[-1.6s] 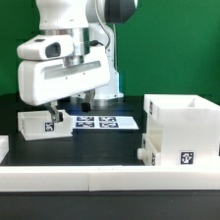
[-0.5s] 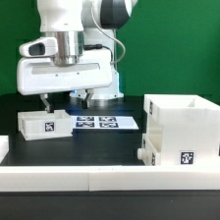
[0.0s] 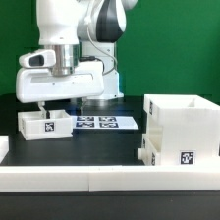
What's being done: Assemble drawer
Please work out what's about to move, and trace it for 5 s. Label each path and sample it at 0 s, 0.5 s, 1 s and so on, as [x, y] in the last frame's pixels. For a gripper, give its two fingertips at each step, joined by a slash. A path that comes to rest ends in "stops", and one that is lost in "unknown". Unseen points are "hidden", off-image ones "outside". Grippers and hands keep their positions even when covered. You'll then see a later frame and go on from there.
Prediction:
white drawer tray with knob: [45, 125] [46, 125] [46, 125] [52, 124] [66, 123] [80, 122] [88, 123] [99, 124] [108, 127] [110, 130] [118, 133]
gripper: [49, 118]/[75, 115] [49, 126]/[75, 123] [57, 125]/[68, 124] [67, 123]/[68, 123] [83, 121]/[84, 121] [91, 121]/[92, 120] [91, 120]/[91, 119] [90, 121]/[91, 121] [100, 123]/[100, 123] [100, 125]/[100, 124] [104, 128]/[104, 127]

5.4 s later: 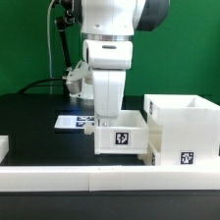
white drawer tray with knob: [120, 133] [121, 131] [125, 130] [125, 132] [129, 131] [132, 132] [131, 132] [132, 132] [142, 132] [151, 132] [150, 132]
gripper: [104, 127]/[104, 126] [103, 127]/[103, 126] [108, 126]/[108, 125] [108, 127]/[108, 126] [109, 127]/[109, 126] [113, 128]/[113, 127] [114, 129]/[114, 128] [112, 129]/[112, 129] [121, 129]/[120, 128] [129, 129]/[128, 128] [130, 124]/[125, 119]

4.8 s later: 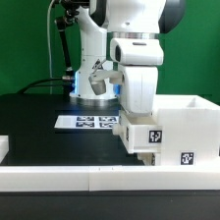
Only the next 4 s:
white drawer tray with knob: [151, 132] [148, 132] [148, 132] [148, 132] [148, 132] [153, 132] [162, 132] [177, 131] [177, 131]
gripper: [129, 130]/[127, 126] [127, 114]/[121, 106] [107, 124]/[101, 111] [98, 134]/[94, 120] [98, 141]/[94, 125] [128, 140]/[121, 124] [134, 142]/[126, 125] [149, 141]/[140, 125] [120, 139]/[114, 122]

